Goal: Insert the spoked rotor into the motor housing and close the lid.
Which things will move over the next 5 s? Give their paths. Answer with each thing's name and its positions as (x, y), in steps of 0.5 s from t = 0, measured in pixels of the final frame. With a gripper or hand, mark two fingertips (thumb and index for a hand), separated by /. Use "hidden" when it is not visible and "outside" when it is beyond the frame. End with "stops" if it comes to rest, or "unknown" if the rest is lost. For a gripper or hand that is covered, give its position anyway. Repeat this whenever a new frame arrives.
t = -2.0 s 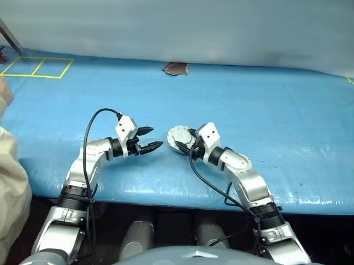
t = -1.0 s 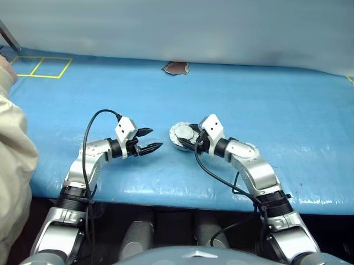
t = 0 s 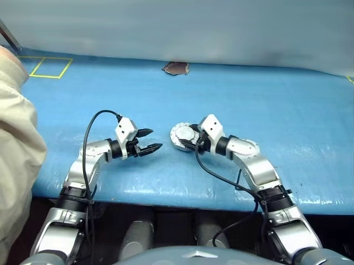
left gripper: (163, 144)/(154, 130) (164, 144)/(154, 130) (164, 144)/(154, 131) (165, 144)/(155, 131) (171, 138)/(166, 131) (177, 135)/(176, 133) (180, 137)/(178, 134) (180, 139)/(178, 137) (181, 140)/(180, 138) stops
right gripper: (179, 140)/(189, 125) (179, 140)/(190, 126) (180, 140)/(190, 125) (180, 140)/(190, 125) (181, 140)/(191, 125) (181, 140)/(192, 126) (181, 140)/(193, 126) (184, 134)/(200, 120) (192, 136)/(208, 133) (195, 137)/(202, 142) (194, 133)/(196, 139)
human hand: (0, 50)/(2, 46) (0, 49)/(2, 46) (0, 46)/(2, 43) (0, 45)/(2, 43) (0, 47)/(2, 45) (0, 49)/(2, 46) (0, 52)/(2, 49) (0, 57)/(2, 53) (0, 84)/(3, 79) (1, 104)/(14, 99) (1, 108)/(18, 102)

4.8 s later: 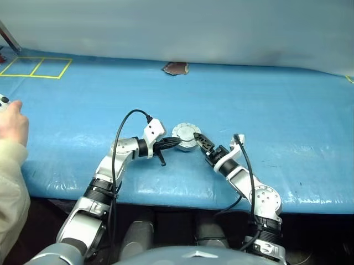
round silver motor housing with lid: (187, 137) (185, 136) (185, 135) (187, 135) (188, 135) (191, 127) (194, 119) (195, 110) (191, 113) (186, 116) (184, 118)
left gripper: (182, 141)/(180, 139) (181, 141)/(180, 139) (179, 139)/(178, 137) (171, 128)/(170, 127) (165, 120)/(163, 119) (166, 117)/(165, 118) (168, 115)/(166, 117) (170, 111)/(168, 116) (178, 113)/(174, 119) (185, 115)/(181, 123) (192, 117)/(187, 125)
right gripper: (194, 132)/(196, 139) (195, 134)/(197, 140) (196, 135)/(197, 141) (199, 134)/(200, 140) (201, 133)/(202, 140) (205, 126)/(205, 133) (208, 119)/(207, 126) (210, 110)/(209, 119) (206, 110)/(205, 119) (202, 110)/(202, 120) (200, 110)/(200, 120)

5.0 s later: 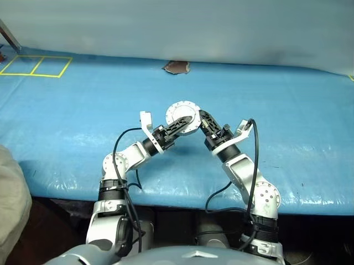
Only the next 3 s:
round silver motor housing with lid: (184, 118) (161, 118) (138, 118) (120, 118) (113, 118) (110, 119) (108, 119)
left gripper: (192, 117)/(187, 125) (170, 117)/(165, 125) (148, 118)/(143, 124) (130, 117)/(125, 124) (117, 113)/(106, 118) (131, 124)/(114, 118) (166, 145)/(153, 126)
right gripper: (200, 110)/(200, 120) (189, 123)/(195, 126) (179, 136)/(189, 132) (173, 143)/(187, 135) (174, 141)/(188, 133) (180, 145)/(193, 135) (188, 150)/(201, 139)

